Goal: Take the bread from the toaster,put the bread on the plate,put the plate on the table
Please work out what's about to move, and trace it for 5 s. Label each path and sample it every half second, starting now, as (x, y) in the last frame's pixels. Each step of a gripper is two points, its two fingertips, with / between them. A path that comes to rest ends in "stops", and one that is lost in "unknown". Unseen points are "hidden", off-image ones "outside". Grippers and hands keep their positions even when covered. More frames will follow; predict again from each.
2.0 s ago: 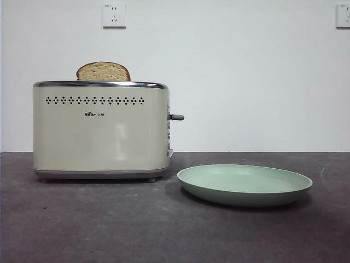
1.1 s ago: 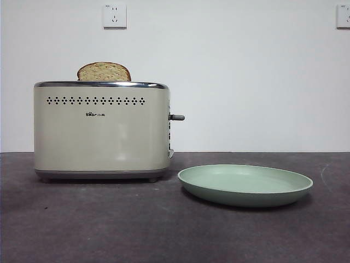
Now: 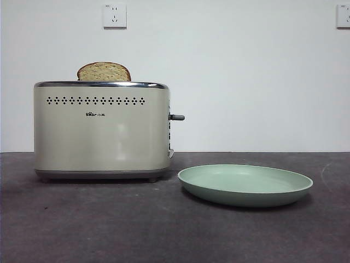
slice of white bread: (104, 95) (104, 95) (104, 95) (105, 95) (106, 92) (108, 62) hidden hidden hidden (79, 0) (75, 0)
left gripper: outside (40, 17)/(66, 5) (77, 56)/(101, 49) (98, 73)/(119, 70) (104, 71)/(110, 70) (107, 40)/(109, 39) outside outside outside outside outside
right gripper: outside outside outside outside outside outside (323, 10)/(349, 38) (300, 69)/(345, 97) (282, 137)/(334, 162) (283, 168)/(323, 187) (289, 182)/(309, 191)

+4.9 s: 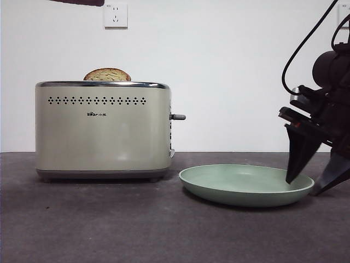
slice of white bread: (75, 0) hidden (146, 2) (186, 51) (189, 73) (215, 73) (233, 114) (237, 172) (237, 182) stops
light green plate: (246, 185) (241, 179) (208, 75) (185, 67) (197, 84) (222, 80) (238, 118) (240, 175) (240, 186) stops
left gripper: outside outside outside (166, 36)/(180, 18) (160, 70)/(194, 24) outside outside outside outside outside outside
right gripper: (288, 183)/(314, 195) (292, 178)/(296, 179) (267, 80)/(272, 81) (254, 71)/(259, 73) (262, 77)/(265, 79) (281, 80)/(285, 81) (293, 117)/(297, 118) (291, 173)/(296, 174) (286, 147)/(312, 163) (293, 41)/(332, 77) outside

